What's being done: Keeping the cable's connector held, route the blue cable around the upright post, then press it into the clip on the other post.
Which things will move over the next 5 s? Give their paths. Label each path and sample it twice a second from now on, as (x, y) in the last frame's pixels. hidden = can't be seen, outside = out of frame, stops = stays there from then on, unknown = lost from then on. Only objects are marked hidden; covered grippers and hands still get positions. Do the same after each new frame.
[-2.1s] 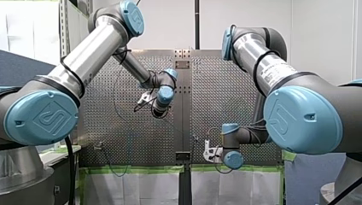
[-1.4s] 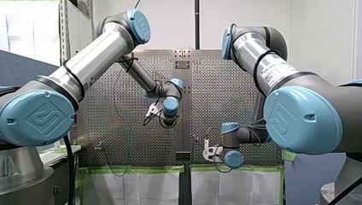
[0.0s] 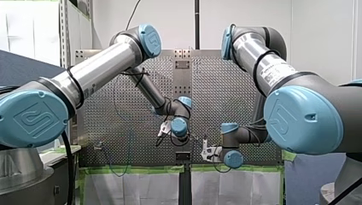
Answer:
blue cable: (138, 134) (138, 134) (138, 134) (138, 134) (138, 134) (138, 135) (138, 135) (138, 135) (139, 136) (140, 140) (144, 150)
robot's left gripper: (185, 137) (190, 140) (191, 142) (190, 140) (190, 139) (188, 143) (189, 143) (187, 141) (186, 141) (184, 144) (183, 145)
robot's right gripper: (217, 150) (217, 151) (216, 151) (215, 151) (215, 152) (216, 152) (216, 148) (217, 145) (220, 144) (220, 143) (222, 141)

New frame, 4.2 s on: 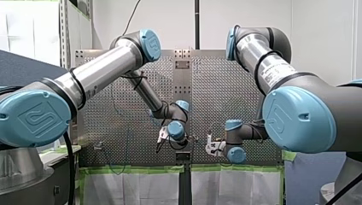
blue cable: (139, 136) (141, 143) (146, 154) (150, 160) (154, 162) (157, 162) (158, 163) stops
robot's left gripper: (185, 141) (184, 145) (183, 143) (181, 140) (180, 140) (180, 140) (187, 139) (184, 141) (188, 133) (189, 135) (191, 141)
robot's right gripper: (220, 144) (221, 143) (223, 140) (227, 138) (231, 136) (233, 136) (233, 140) stops

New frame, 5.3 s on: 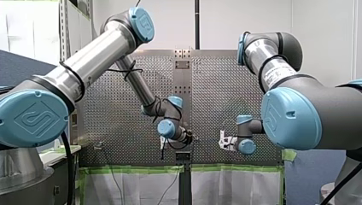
robot's left gripper: (191, 139) (191, 142) (190, 142) (187, 139) (182, 132) (176, 129) (170, 125) (162, 121) (160, 113) stops

